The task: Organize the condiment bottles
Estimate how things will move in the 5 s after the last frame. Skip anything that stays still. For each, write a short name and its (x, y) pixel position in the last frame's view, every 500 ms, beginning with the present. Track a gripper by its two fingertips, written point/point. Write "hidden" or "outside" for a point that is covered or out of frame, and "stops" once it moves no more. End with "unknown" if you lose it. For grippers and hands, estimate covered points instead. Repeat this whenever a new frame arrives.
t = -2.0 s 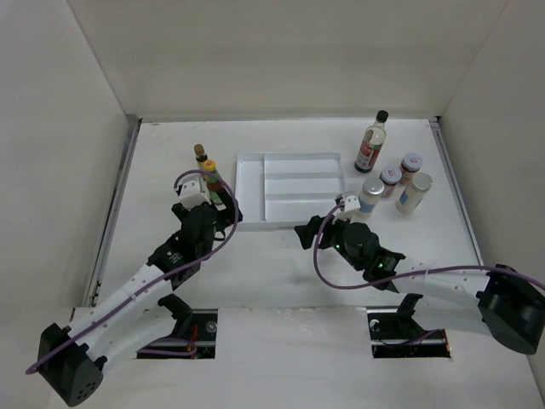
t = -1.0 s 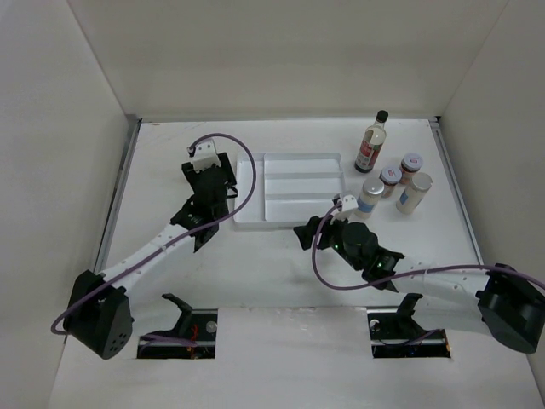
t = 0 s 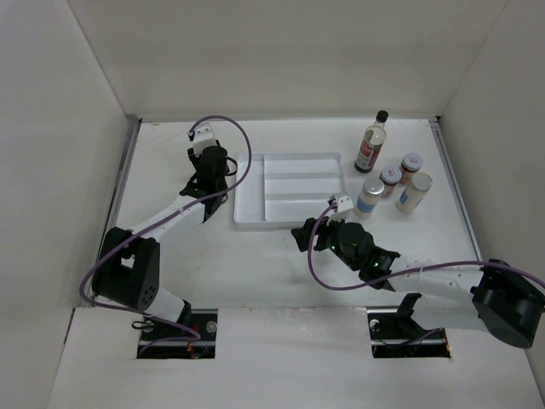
red sauce bottle with yellow cap: hidden (225, 168) hidden hidden (250, 158) (250, 158) (250, 158) (250, 158) (250, 158) hidden (250, 158)
robot's left gripper: (206, 160)/(215, 157) (209, 141)/(219, 138) (241, 133)/(250, 131) (237, 136)/(259, 132) (250, 129)/(274, 125) (340, 183)/(369, 196) (366, 179)/(394, 194) (367, 187)/(382, 196) (339, 166)/(357, 174) (241, 161)/(260, 160) (236, 175)/(254, 173)
robot's right gripper: (291, 230)/(314, 222) (291, 229)/(314, 221) (292, 227)/(315, 220) (293, 226)/(316, 218) (329, 213)/(335, 210) (414, 162)/(431, 165) (413, 158)/(433, 162) (415, 160)/(435, 164) (407, 164)/(428, 167) (376, 167)/(402, 171) (363, 171)/(390, 175)

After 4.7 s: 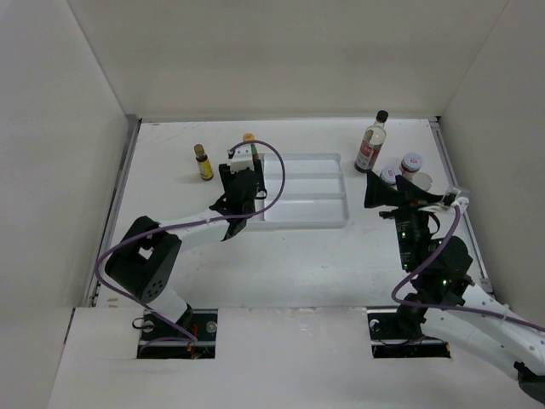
small yellow-label bottle: (204, 164) (204, 164) hidden hidden hidden hidden (217, 98) (283, 125) (288, 146) hidden hidden
robot's left gripper: (235, 173)/(253, 171) (235, 175)/(258, 172) (211, 155)/(238, 147) (191, 153)/(207, 146) (194, 151)/(205, 147) (193, 150)/(201, 146) (200, 83)/(210, 78) (279, 113)/(288, 112) (282, 132)/(290, 131) (280, 145)/(288, 144) (273, 148)/(300, 147)
robot's right gripper: (369, 170)/(396, 173) (360, 171)/(387, 174) (359, 170)/(385, 173) (356, 170)/(382, 174) (353, 171)/(379, 174) (356, 170)/(381, 174) (353, 171)/(378, 174) (359, 169)/(384, 173) stops

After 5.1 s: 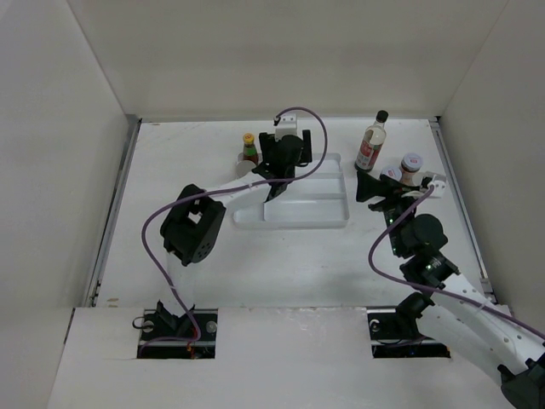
tall clear bottle with black cap: (371, 144) (371, 144) (371, 144) (371, 144) (358, 146) (337, 148) (327, 147) stops
robot's left gripper: (275, 147)/(303, 146) (300, 117)/(332, 119) (271, 209)/(298, 216) (253, 210)/(281, 212) (241, 201)/(270, 198) (232, 203)/(261, 199) (235, 203)/(263, 200) (237, 204)/(265, 201) (238, 204)/(266, 202) (238, 205)/(266, 203) (246, 210)/(274, 208)
robot's right gripper: (360, 170)/(381, 174) (376, 152)/(398, 162) (371, 119)/(399, 131) (372, 122)/(389, 127) (371, 112)/(382, 114) (336, 117)/(347, 118) (331, 118)/(342, 119) (331, 115)/(341, 116) (332, 120)/(344, 121) (361, 122)/(392, 132) (412, 170)/(439, 185)

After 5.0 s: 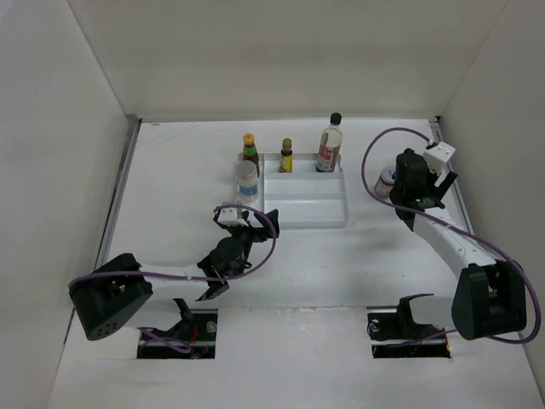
small brown jar with white lid: (387, 181) (387, 181) (387, 181) (387, 181) (387, 181) (387, 181) hidden (387, 181) hidden (328, 176) (328, 178)
robot's left gripper: (248, 210)/(276, 209) (251, 210)/(279, 209) (225, 201)/(252, 195) (215, 204)/(242, 196) (219, 207)/(246, 199) (220, 207)/(247, 199) (220, 207)/(247, 199) (227, 211)/(255, 205) stops
robot's right gripper: (413, 170)/(440, 186) (412, 179)/(429, 190) (394, 157)/(415, 168) (289, 163)/(309, 163) (281, 163)/(299, 163) (275, 158)/(303, 157) (372, 147)/(399, 159) (374, 168)/(398, 178) (365, 177)/(384, 184) (324, 168)/(344, 172) (320, 170)/(339, 173)

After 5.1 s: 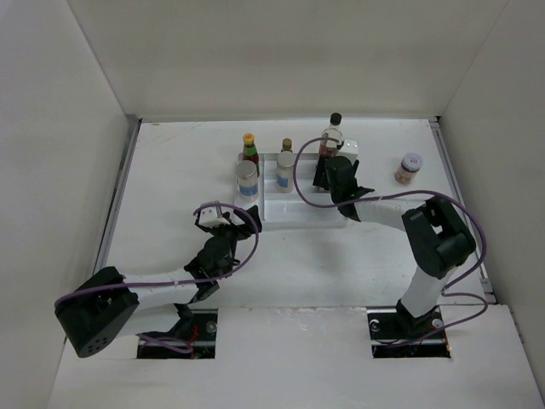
small brown jar with white lid: (409, 168) (409, 168) hidden (409, 168) hidden hidden hidden hidden hidden (299, 204) (299, 204)
robot's left gripper: (228, 211)/(255, 205) (228, 211)/(255, 205) (233, 211)/(260, 206) (237, 211)/(264, 207) (236, 210)/(263, 205) (238, 209)/(265, 205) (239, 209)/(266, 205) (227, 204)/(254, 198) (218, 204)/(243, 195) (204, 206)/(229, 194) (180, 220)/(202, 200)
robot's right gripper: (319, 172)/(339, 175) (328, 164)/(355, 169) (398, 150)/(422, 165) (400, 154)/(424, 167) (402, 162)/(419, 170) (384, 175)/(403, 182) (343, 188)/(364, 190) (290, 201)/(310, 198) (287, 199)/(314, 197) (365, 167)/(391, 179) (380, 188)/(399, 207)

